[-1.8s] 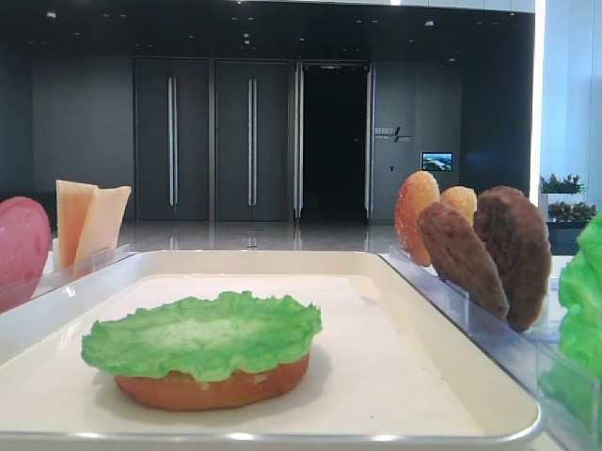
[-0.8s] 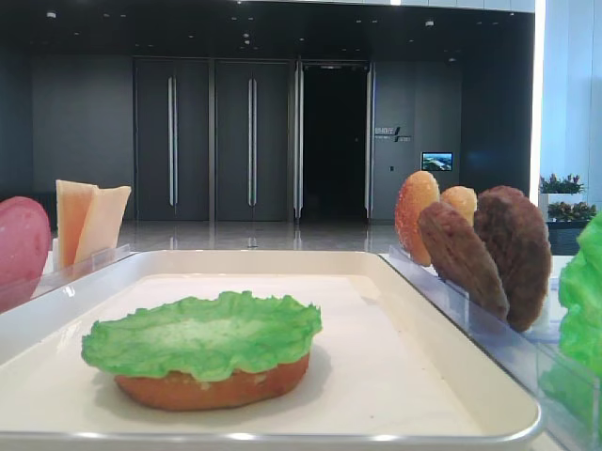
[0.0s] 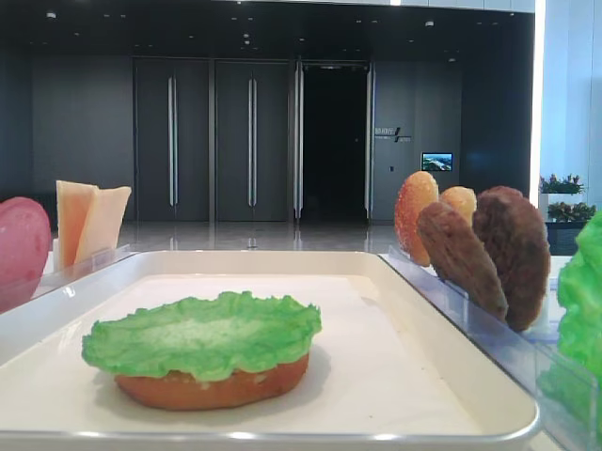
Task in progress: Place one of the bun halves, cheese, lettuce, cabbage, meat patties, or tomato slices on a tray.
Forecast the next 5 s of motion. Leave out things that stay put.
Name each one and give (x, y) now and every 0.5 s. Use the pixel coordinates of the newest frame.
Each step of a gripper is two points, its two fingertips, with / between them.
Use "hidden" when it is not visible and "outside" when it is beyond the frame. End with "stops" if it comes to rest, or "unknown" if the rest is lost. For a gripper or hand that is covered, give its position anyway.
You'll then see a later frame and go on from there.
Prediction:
robot's left gripper: outside outside outside outside outside/(22, 107) (17, 147)/(102, 147) (27, 192)/(112, 194) (13, 218)/(99, 223) (6, 221)/(84, 228) (11, 226)/(72, 233) (15, 226)/(67, 233)

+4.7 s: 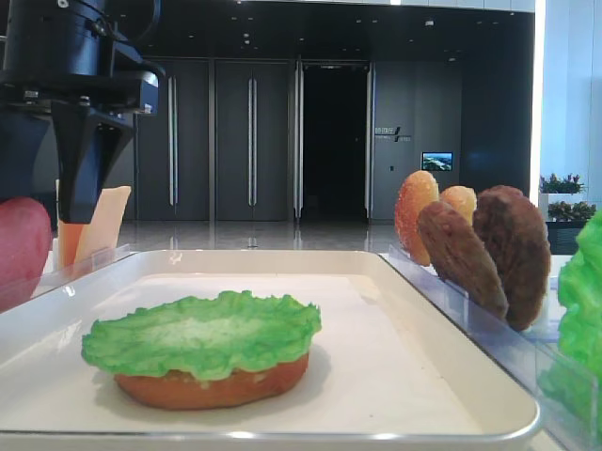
red tomato slice: (12, 256) (13, 256) (13, 256) (13, 256) (5, 257) (11, 253) (27, 223) (40, 168) (80, 157) (144, 180) (207, 203)
robot's left gripper: (13, 226)/(70, 233) (12, 231)/(64, 238) (10, 235)/(60, 241) outside/(12, 260) outside outside (21, 213)/(27, 214) (49, 139)/(55, 138) (19, 149)/(26, 147) (136, 111)/(143, 106) (170, 192)/(176, 186)

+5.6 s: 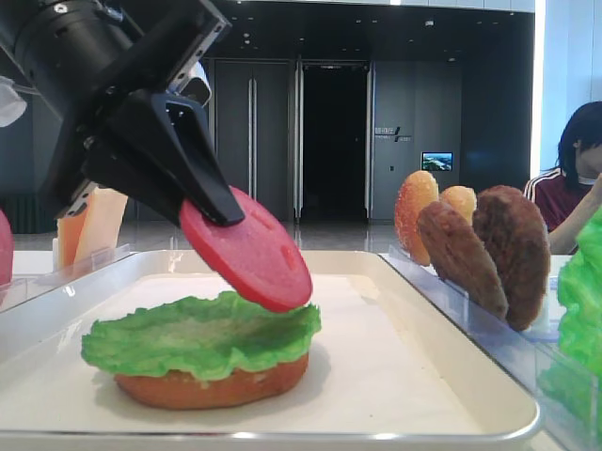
red tomato slice: (245, 248) (251, 257) (248, 255) (230, 260) (240, 253) (238, 260) (237, 268) (227, 287) (218, 306) (213, 317) (213, 317)
robot's left gripper: (229, 245)/(235, 238) (235, 253)/(241, 246) (229, 251)/(234, 245) (212, 257)/(217, 251) (224, 251)/(229, 245) (221, 250)/(227, 244) (219, 265)/(224, 259) (184, 304)/(260, 222) (112, 255)/(205, 174) (18, 162)/(104, 129) outside/(46, 125)

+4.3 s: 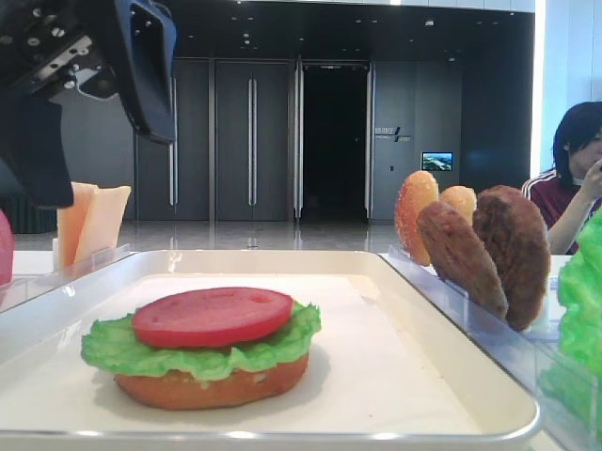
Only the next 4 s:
robot's left gripper: (57, 210)/(147, 153) outside/(79, 115) outside outside outside stops

